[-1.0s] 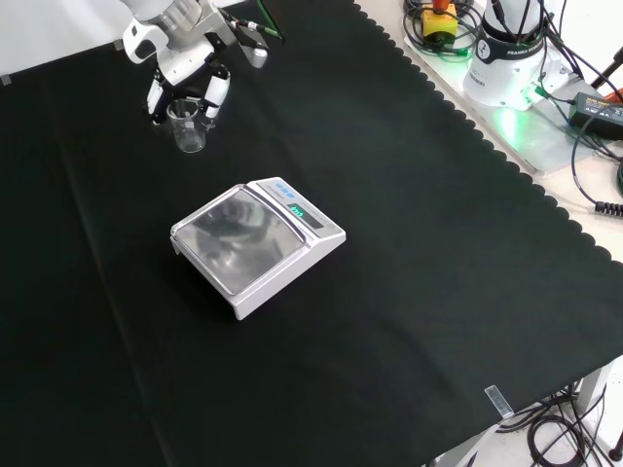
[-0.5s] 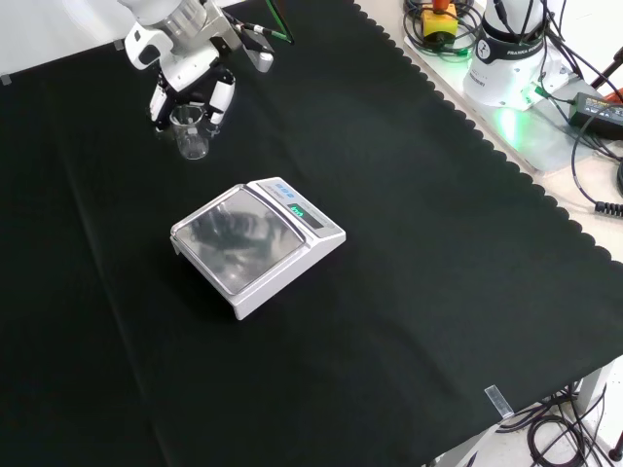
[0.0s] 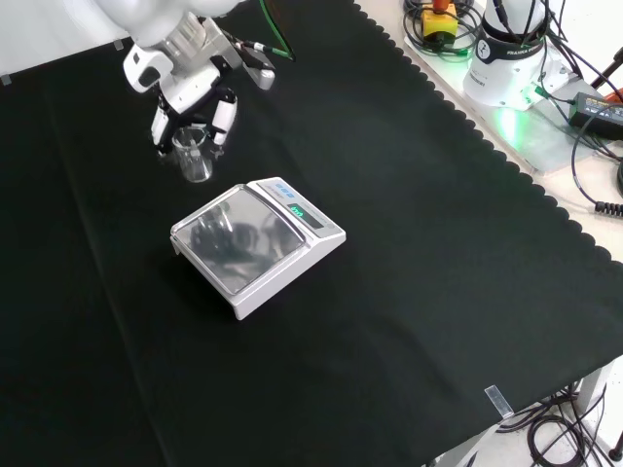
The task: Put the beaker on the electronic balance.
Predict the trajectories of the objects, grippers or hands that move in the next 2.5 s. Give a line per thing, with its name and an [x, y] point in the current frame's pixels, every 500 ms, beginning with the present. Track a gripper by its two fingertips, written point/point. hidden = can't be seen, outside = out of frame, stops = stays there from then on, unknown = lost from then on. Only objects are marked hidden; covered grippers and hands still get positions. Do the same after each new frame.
clear glass beaker: [193, 154] [210, 180] [226, 205] [234, 215] [231, 211] [230, 210]
robot gripper: [169, 161]/[215, 153] [186, 189]/[233, 179] [202, 215]/[244, 203] [210, 226]/[253, 211] [203, 218]/[261, 200] [201, 217]/[272, 199]

